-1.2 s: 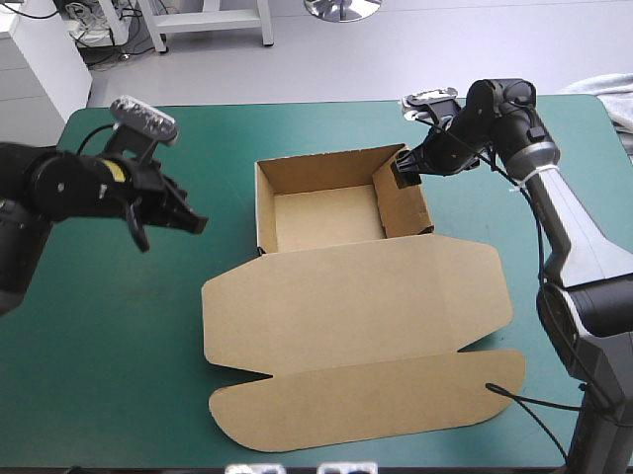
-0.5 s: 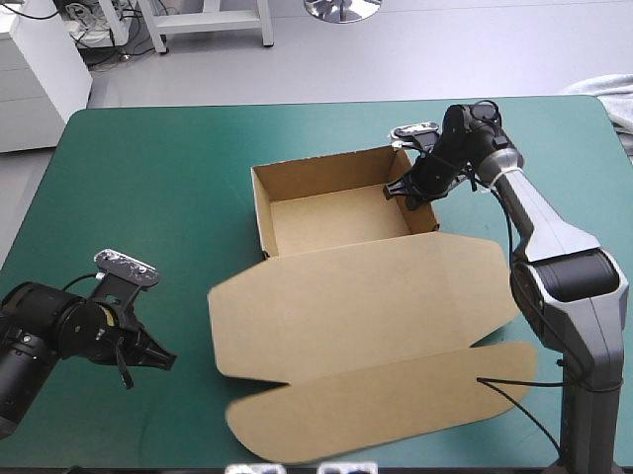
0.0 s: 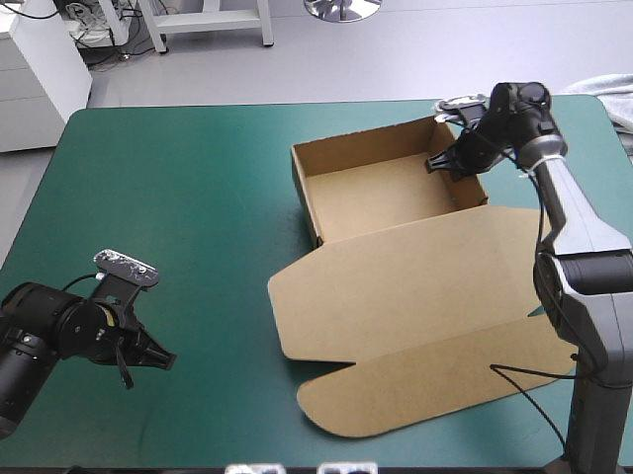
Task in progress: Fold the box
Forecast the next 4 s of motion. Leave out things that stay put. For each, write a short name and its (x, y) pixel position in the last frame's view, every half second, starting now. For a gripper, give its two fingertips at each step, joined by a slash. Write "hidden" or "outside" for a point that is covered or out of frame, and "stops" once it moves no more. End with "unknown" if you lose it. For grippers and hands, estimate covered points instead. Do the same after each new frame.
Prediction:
brown cardboard box with open lid: (419, 278) (469, 267) (519, 256) (540, 252) stops
left gripper: (175, 356)/(169, 368) (175, 356)/(169, 368) (175, 356)/(169, 368) (176, 355)/(170, 367) (177, 353)/(171, 365) (178, 349)/(173, 362) (183, 352)/(178, 365) (182, 371)/(176, 387) (180, 388)/(173, 406)
right gripper: (427, 165)/(454, 179) (495, 160)/(522, 180) (563, 156)/(590, 180) (590, 135)/(611, 160) (587, 102)/(596, 125) (521, 96)/(524, 112) (465, 209)/(469, 221) (467, 328)/(474, 344) (474, 384)/(483, 403)

